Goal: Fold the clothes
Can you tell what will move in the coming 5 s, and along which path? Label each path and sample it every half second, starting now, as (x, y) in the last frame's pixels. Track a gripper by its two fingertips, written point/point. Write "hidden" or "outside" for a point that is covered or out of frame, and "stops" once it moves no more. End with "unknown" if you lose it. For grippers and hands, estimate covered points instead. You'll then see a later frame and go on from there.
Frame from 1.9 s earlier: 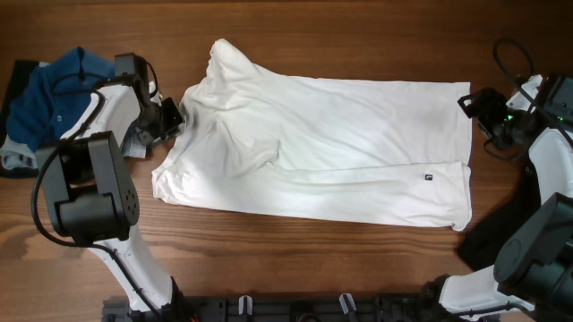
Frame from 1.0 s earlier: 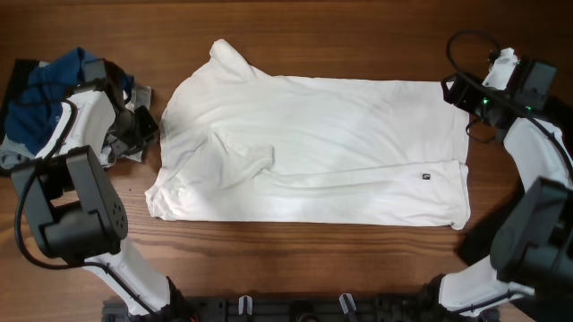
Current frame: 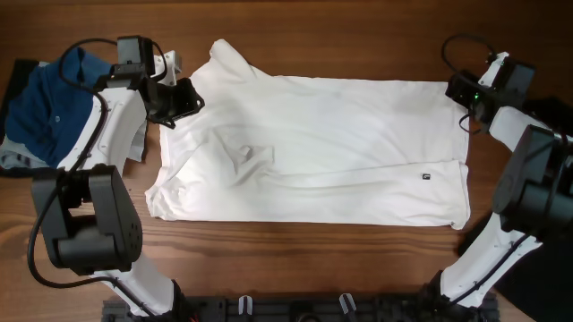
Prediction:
robot's left gripper: (191, 104)/(201, 101) (191, 102)/(201, 99) (185, 63)/(196, 61) (203, 45)/(223, 42) (225, 54)/(225, 54) (206, 40)/(222, 37) (223, 46)/(227, 45) (210, 47)/(210, 47) (210, 39)/(232, 37) (214, 45)/(231, 44) (217, 54)/(217, 54)
robot's right gripper: (451, 79)/(472, 93) (450, 82)/(453, 84) (478, 65)/(479, 65) (466, 86)/(466, 87) (462, 86)/(462, 86) (465, 87)/(465, 87) (464, 87)/(465, 87) (473, 89)/(474, 89) stops

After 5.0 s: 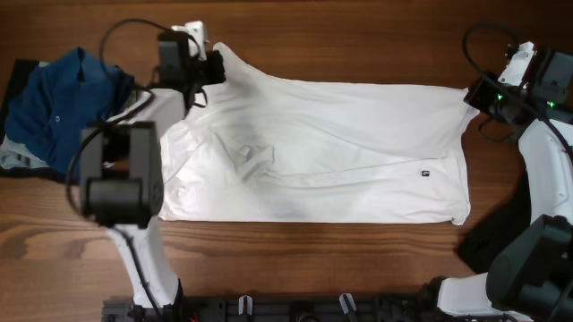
white t-shirt with black print: (306, 148) (312, 158) (308, 164) stops
robot's left gripper: (217, 54)/(217, 54) (186, 103)/(186, 103) (165, 92)/(186, 86) (182, 102)/(190, 100) (181, 98)/(184, 97) (175, 112)/(186, 110) (193, 110)/(193, 110) (179, 99)/(179, 99) (176, 115)/(176, 115) (175, 108)/(175, 108) (175, 108)/(175, 108)
robot's right gripper: (473, 89)/(474, 89) (474, 100)/(475, 101) (480, 106)/(482, 108) (480, 105)/(482, 107) (480, 105)/(483, 107) (480, 105)/(483, 107) (480, 105)/(483, 107) (477, 105)/(480, 107) (452, 107)/(460, 112) (448, 116)/(463, 126) (448, 108)/(460, 117)

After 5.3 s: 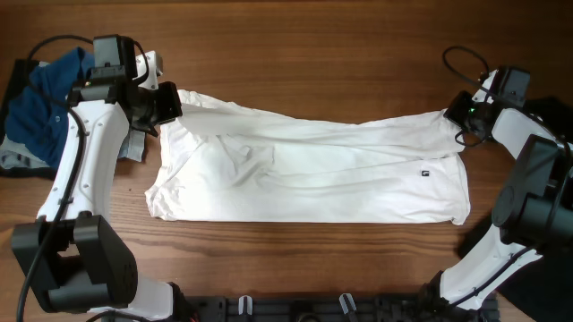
white t-shirt with black print: (306, 165) (313, 161) (309, 167) (308, 169) (308, 169) (308, 169) (312, 166) (315, 165) (304, 171) (294, 177) (290, 178)
robot's left gripper: (175, 108)/(175, 108) (168, 97)/(168, 97) (157, 129)/(157, 129) (156, 124)/(156, 124) (156, 118)/(157, 118) (156, 118)/(157, 118) (156, 118)/(157, 118) (158, 129)/(158, 129) (156, 152)/(156, 152) (143, 178)/(143, 178) (128, 171)/(151, 161)
robot's right gripper: (451, 112)/(451, 112) (479, 79)/(480, 79) (479, 129)/(479, 130) (468, 101)/(480, 111) (448, 104)/(465, 119) (435, 109)/(443, 116) (441, 110)/(441, 110) (460, 93)/(460, 93) (476, 141)/(476, 141) (483, 170)/(483, 171) (475, 149)/(500, 172)

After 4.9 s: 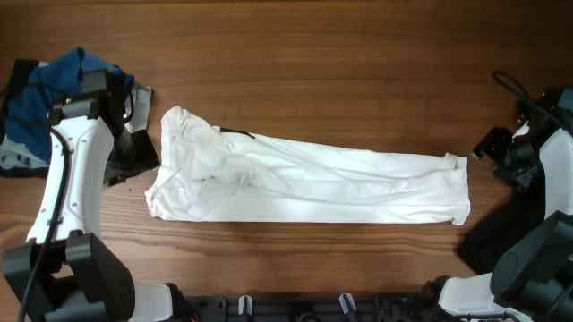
white t-shirt with black print: (290, 178) (290, 178) (290, 178) (290, 178) (292, 175) (295, 173) (320, 162) (293, 168) (287, 169) stops
robot's left gripper: (126, 177)/(151, 166) (165, 169)/(186, 161) (189, 183)/(189, 183) (158, 190)/(160, 189) (156, 188)/(166, 182) (159, 186)/(166, 182) (155, 170)/(163, 166) (155, 171)/(164, 166) (153, 173)/(171, 163) (166, 170)/(195, 153) (199, 174)/(229, 162)
robot's right gripper: (476, 155)/(500, 177) (462, 137)/(486, 158) (461, 138)/(485, 159) (452, 161)/(477, 188) (440, 179)/(451, 194) (450, 162)/(450, 162) (452, 122)/(452, 123) (368, 125)/(369, 125) (310, 140)/(319, 141) (325, 127)/(346, 132) (332, 128)/(353, 132)

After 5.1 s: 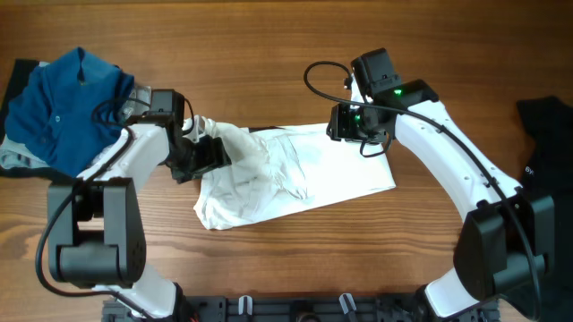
white t-shirt with black print: (284, 171) (294, 173) (245, 168) (260, 168) (268, 170) (269, 168) (269, 176) stops
robot's left gripper: (202, 173)/(229, 163) (236, 179)/(237, 178) (180, 157)/(181, 157) (249, 143)/(249, 143) (272, 173)/(281, 173) (220, 136)/(220, 136) (274, 182)/(274, 182) (239, 169)/(240, 169) (211, 148)/(215, 147) (198, 147)/(205, 144) (200, 148)/(230, 139)
robot's right gripper: (332, 128)/(353, 132) (333, 129)/(353, 132) (332, 128)/(352, 131) (336, 126)/(356, 130) (340, 125)/(361, 129) (340, 125)/(361, 129) (341, 126)/(362, 130) (317, 114)/(338, 114) (261, 152)/(288, 143) (290, 144)/(290, 144) (317, 135)/(333, 138)

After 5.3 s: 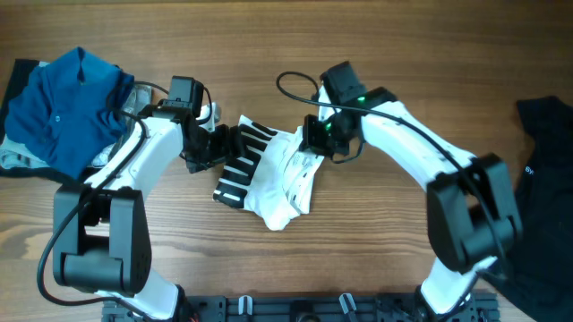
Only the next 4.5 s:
white t-shirt with black print: (268, 172) (269, 173) (265, 171) (180, 130) (84, 89) (73, 99) stops
robot's left gripper: (214, 160)/(245, 150) (233, 160)/(257, 152) (250, 168)/(252, 167) (165, 70)/(167, 69) (18, 94)/(30, 81) (12, 124)/(36, 90) (136, 127)/(191, 131) (135, 134)/(193, 138) stops
robot's right gripper: (303, 146)/(304, 146) (296, 159)/(299, 161) (300, 162)/(303, 163) (336, 110)/(340, 112) (339, 121)/(344, 123) (343, 118)/(350, 120) (388, 114)/(425, 108) (413, 126)/(460, 124) (443, 108)/(485, 124) (448, 128)/(499, 137)

